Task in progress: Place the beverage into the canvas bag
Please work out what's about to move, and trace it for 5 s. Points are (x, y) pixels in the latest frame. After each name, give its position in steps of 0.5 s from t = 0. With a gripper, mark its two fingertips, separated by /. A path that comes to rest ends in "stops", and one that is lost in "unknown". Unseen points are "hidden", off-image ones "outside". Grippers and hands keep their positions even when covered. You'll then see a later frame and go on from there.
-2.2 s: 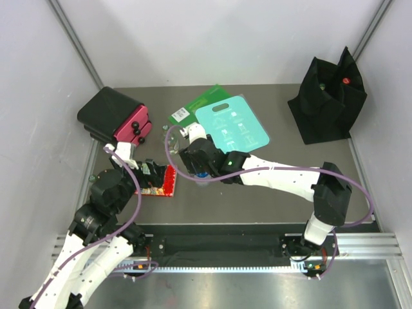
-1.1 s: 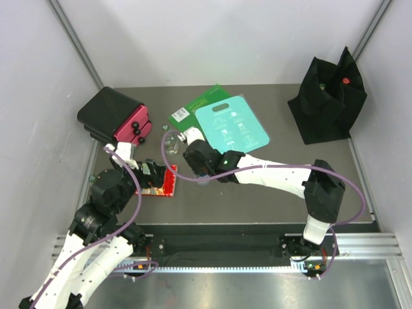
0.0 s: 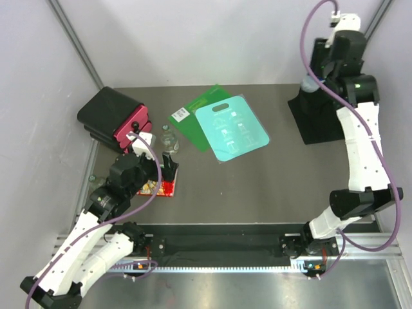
plastic water bottle with blue label: (314, 79) (338, 72) (336, 77) (340, 89) (342, 97) (339, 98) (342, 99) (341, 100) (338, 102) hidden hidden
robot's right gripper: (314, 63)/(330, 63) (346, 51)/(362, 53) (341, 57)/(356, 59) (345, 74)/(360, 75) (346, 81)/(361, 83) (342, 83)/(356, 85) (346, 89)/(360, 91) (344, 91)/(358, 93) (338, 98)/(350, 99) (333, 105)/(346, 107) (334, 98)/(350, 102)

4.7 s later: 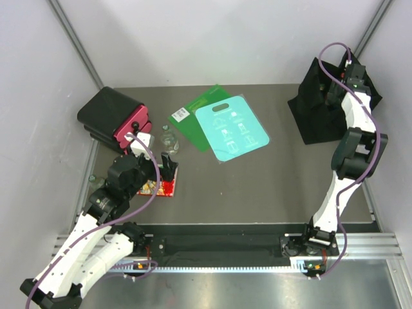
clear glass bottle with green cap: (170, 141) (170, 141) (170, 141) (170, 141) (170, 141) (170, 141) (170, 141) (173, 141) (187, 149) (195, 154) (196, 156)
robot's left gripper: (154, 157)/(177, 162) (154, 157)/(177, 162) (153, 157)/(175, 161) (148, 156)/(171, 161) (140, 155)/(164, 159) stops
robot's right gripper: (331, 105)/(347, 108) (344, 80)/(362, 84) (328, 62)/(348, 66) (225, 91)/(240, 87) (170, 123)/(181, 116) (161, 128)/(171, 121) (161, 131)/(168, 126) (162, 131)/(167, 127) (182, 141)/(187, 138) (191, 145)/(196, 142) (189, 149)/(198, 143)

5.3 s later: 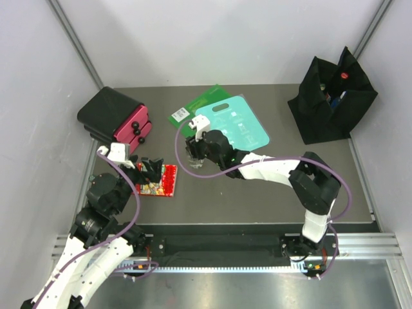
clear glass bottle with green cap: (195, 156) (195, 157) (208, 159) (244, 133) (290, 85) (324, 70) (335, 68) (334, 67) (328, 72) (327, 73) (331, 71)
robot's left gripper: (138, 155)/(162, 158) (139, 155)/(162, 158) (139, 155)/(162, 158) (140, 155)/(164, 158) (144, 156)/(167, 159) (146, 156)/(169, 159) stops
robot's right gripper: (187, 147)/(196, 141) (188, 141)/(191, 139) (198, 147)/(203, 144) (235, 119)/(240, 116) (294, 61)/(301, 60) (333, 47)/(340, 47) (347, 42)/(355, 42) (340, 45)/(347, 44) (329, 55)/(336, 55) (328, 52)/(335, 52) (333, 51)/(340, 51)

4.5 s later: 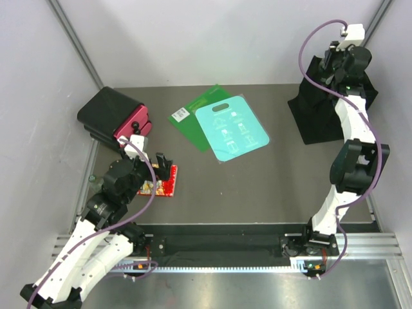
clear glass bottle with green cap: (326, 73) (330, 71) (332, 71) (330, 74) (327, 81) (325, 85) (323, 88) (319, 91) stops
robot's left gripper: (148, 156)/(171, 160) (149, 156)/(172, 160) (149, 156)/(172, 160) (149, 156)/(172, 160) (149, 156)/(172, 160) (149, 156)/(172, 160) (149, 156)/(172, 160) (149, 156)/(172, 160) (149, 156)/(172, 160) (148, 156)/(172, 160) (137, 156)/(161, 152)
robot's right gripper: (328, 52)/(334, 52) (333, 51)/(339, 51) (336, 46)/(342, 46) (334, 49)/(340, 48) (329, 57)/(335, 57) (326, 63)/(331, 63) (322, 67)/(327, 67) (315, 70)/(325, 71) (315, 68)/(326, 69) (327, 51)/(340, 53) (309, 58)/(323, 62)

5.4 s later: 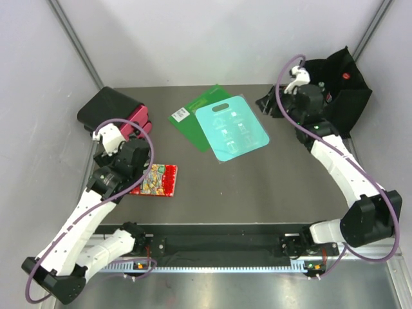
clear glass bottle with green cap: hidden hidden (103, 189) (103, 189) (104, 189) (105, 190) hidden hidden (212, 179) (215, 180) (217, 182)
robot's left gripper: (112, 163)/(134, 150) (86, 178)/(102, 160) (88, 189)/(101, 171) (91, 197)/(100, 178) (94, 195)/(99, 181) (95, 188)/(102, 173) (124, 154)/(139, 144) (183, 160)/(200, 163) (206, 168)/(221, 176) (209, 169)/(226, 179) (200, 162)/(219, 173)
robot's right gripper: (257, 101)/(268, 102) (247, 119)/(258, 119) (248, 121)/(259, 119) (249, 121)/(259, 119) (247, 123)/(257, 121) (247, 123)/(258, 121) (252, 126)/(263, 125) (263, 121)/(275, 120) (264, 129)/(276, 128) (256, 139)/(268, 137) (242, 151)/(254, 146)

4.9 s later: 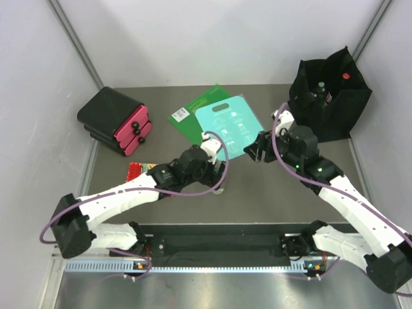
clear glass bottle with green cap: (217, 182) (217, 182) (217, 182) (226, 173) (240, 157) (256, 138) (291, 95) (328, 76) (326, 76) (323, 77) (321, 77)
robot's left gripper: (205, 166)/(224, 177) (167, 152)/(185, 151) (157, 161)/(176, 158) stops
robot's right gripper: (245, 148)/(257, 145) (221, 164)/(235, 156) (210, 180)/(225, 170) (209, 179)/(221, 171) (223, 171)/(237, 164) (249, 135)/(264, 131) (284, 84)/(302, 83) (325, 58)/(344, 61) (330, 53)/(347, 57) (322, 60)/(337, 63) (321, 60)/(336, 63)

